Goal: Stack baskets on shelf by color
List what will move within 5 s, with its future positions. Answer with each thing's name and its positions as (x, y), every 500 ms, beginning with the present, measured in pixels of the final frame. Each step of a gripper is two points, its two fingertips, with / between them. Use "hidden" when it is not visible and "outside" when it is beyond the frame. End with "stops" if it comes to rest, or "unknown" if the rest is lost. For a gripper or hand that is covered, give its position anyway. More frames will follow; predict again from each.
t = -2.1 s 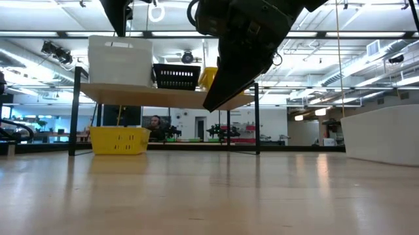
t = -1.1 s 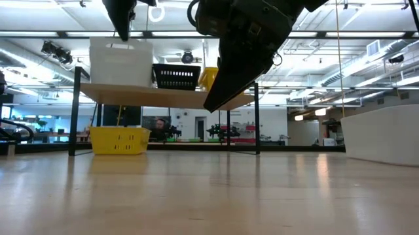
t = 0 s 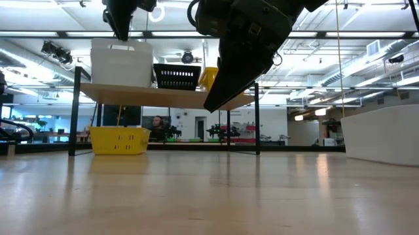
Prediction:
robot's left gripper: (123, 44)/(125, 41) (125, 53)/(128, 50) (126, 55)/(128, 52) (126, 54)/(128, 51) (127, 53)/(127, 52) (127, 52)/(127, 52) (126, 50)/(126, 49) (125, 47)/(125, 47) (126, 49)/(126, 49) (126, 49)/(125, 47) (131, 36)/(130, 33)
robot's right gripper: (207, 110)/(207, 111) (207, 110)/(208, 112) (208, 111)/(208, 112) (208, 111)/(208, 112) (208, 111)/(208, 112) (209, 111)/(209, 112) (209, 111)/(209, 112) (221, 129)/(220, 129) (216, 127)/(215, 128) stops

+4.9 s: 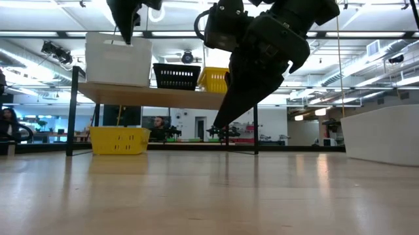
robot's left gripper: (128, 44)/(127, 41) outside (94, 11)/(89, 8) outside (75, 49)/(71, 48) (135, 58)/(130, 56) (133, 95)/(130, 95) (116, 117)/(109, 121) (113, 120)/(104, 127) (107, 84)/(90, 80) outside
robot's right gripper: (217, 128)/(216, 128) (211, 99)/(211, 101) (200, 90)/(200, 89) (175, 70)/(176, 70) (165, 99)/(168, 94) (260, 99)/(253, 99) (300, 81)/(298, 89) (235, 61)/(239, 64) (226, 62)/(227, 65) (199, 47)/(198, 52) (166, 118)/(166, 105)

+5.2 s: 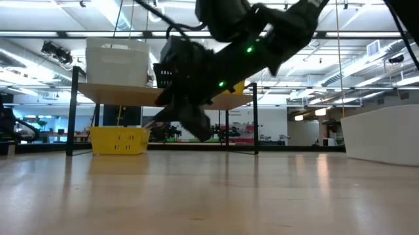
yellow slotted basket: (120, 140) (120, 140) (120, 140) (120, 140) (120, 140) (120, 140) (121, 140) (122, 140) (122, 140) (117, 134) (123, 115)
robot's right gripper: (155, 120)/(156, 106) (139, 107)/(142, 96) (139, 115)/(142, 106) (127, 94)/(131, 87) (96, 125)/(101, 114) (108, 134)/(113, 123) (115, 138)/(121, 127) (121, 134)/(127, 123) (127, 139)/(132, 131) (129, 140)/(129, 139) (123, 118)/(124, 117)

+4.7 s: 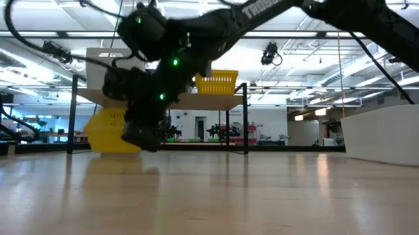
yellow slotted basket: (115, 131) (131, 101) (167, 48) (200, 29) (212, 46) (215, 61) (216, 66) (216, 71) (216, 74) (217, 77) (217, 78)
robot's right gripper: (125, 138)/(125, 138) (133, 103)/(133, 102) (181, 40)/(181, 40) (211, 12)/(211, 13) (222, 39)/(222, 39) (222, 57)/(222, 57) (221, 60)/(221, 60) (222, 60)/(222, 61) (234, 49)/(234, 53) (293, 13)/(296, 26) outside/(398, 13)

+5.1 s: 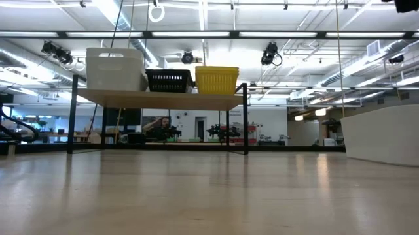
black slotted basket: hidden hidden hidden hidden hidden hidden hidden (346, 31) (263, 79) (196, 123) (191, 143)
robot's right gripper: outside/(409, 11) outside outside outside outside outside outside (406, 150)/(406, 150) (206, 118)/(206, 119) (175, 101)/(178, 106) (179, 96)/(185, 108)

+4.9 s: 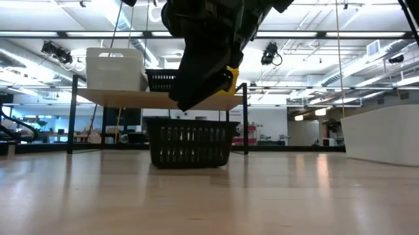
black slotted basket: (191, 143) (191, 143) (191, 143) (191, 143) (190, 135) (174, 140) (170, 142) (168, 143) (175, 101) (188, 39) (186, 27)
robot's left gripper: outside (192, 16)/(184, 6) (177, 83)/(169, 75) (189, 96)/(184, 88) (190, 136)/(187, 134) (195, 129)/(193, 127) (185, 110)/(187, 113) (183, 147)/(185, 155) (170, 153)/(170, 153) (163, 53)/(163, 53) (178, 34)/(178, 34)
robot's right gripper: (172, 98)/(179, 109) (286, 82)/(286, 88) (376, 69)/(370, 65) (377, 47)/(373, 45) (367, 43)/(365, 42) (368, 42)/(366, 41) (362, 41)/(362, 40) (364, 49)/(363, 47) (368, 60)/(367, 56) stops

